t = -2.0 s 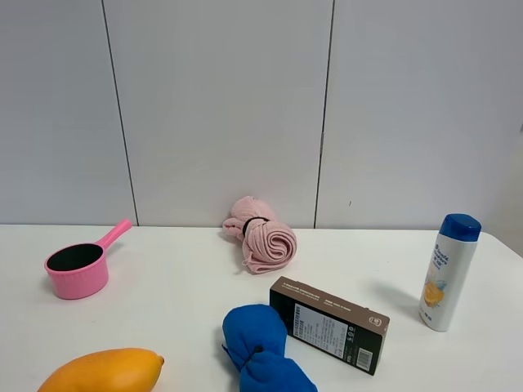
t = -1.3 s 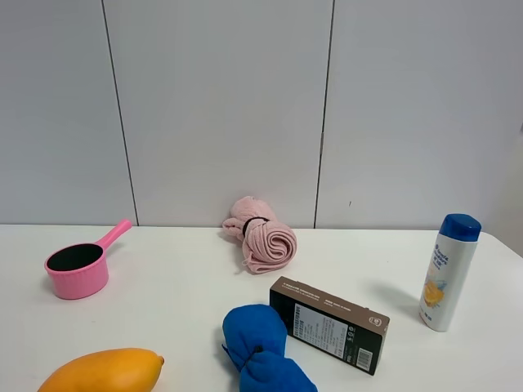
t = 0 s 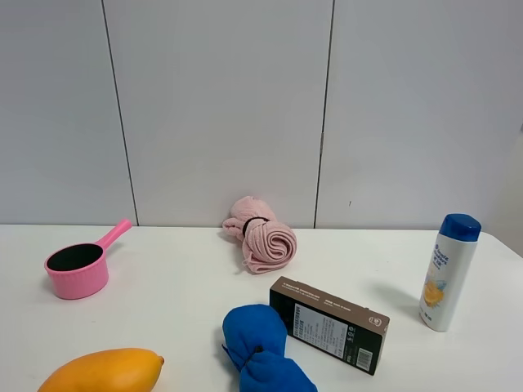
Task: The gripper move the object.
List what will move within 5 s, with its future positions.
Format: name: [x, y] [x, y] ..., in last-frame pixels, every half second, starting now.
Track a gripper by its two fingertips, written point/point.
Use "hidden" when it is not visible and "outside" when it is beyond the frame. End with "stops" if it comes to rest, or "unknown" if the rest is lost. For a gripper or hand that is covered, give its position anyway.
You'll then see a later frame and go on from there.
black robot gripper: outside outside [444, 64]/[508, 60] [369, 168]/[414, 138] [326, 250]/[360, 204] [327, 298]/[353, 244] [313, 325]/[338, 271] [308, 339]/[332, 285] [304, 339]/[329, 287] [305, 344]/[331, 294] [315, 343]/[334, 304]

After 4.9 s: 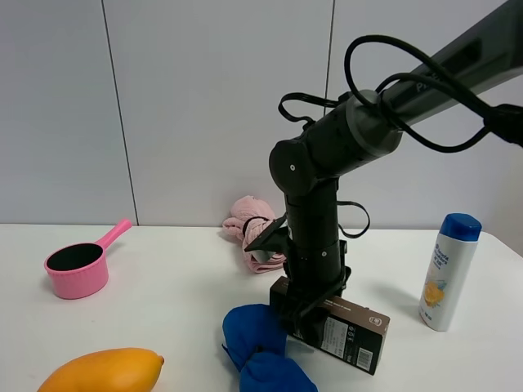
brown and black cardboard box: [328, 325] [338, 320] [346, 257] [325, 207] [243, 159] [208, 234] [184, 287] [177, 303] [174, 301] stops
black robot gripper: [313, 343]/[333, 302] [325, 339]/[337, 312] [327, 274]/[342, 249] [300, 217]/[319, 197] [222, 166]/[246, 152] [188, 239]/[213, 226] [166, 290]/[191, 277] [159, 306]/[186, 293] [152, 311]/[191, 296] [138, 293]/[193, 278] [125, 187]/[187, 182]

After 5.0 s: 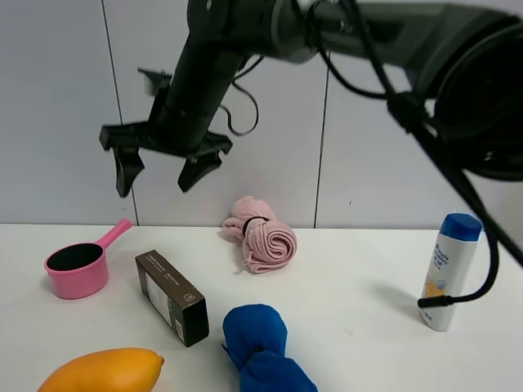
black robot gripper: [123, 196]/[184, 191] [156, 85]/[220, 82] outside [271, 41]/[333, 28] [364, 41]/[432, 24] outside outside outside outside outside outside

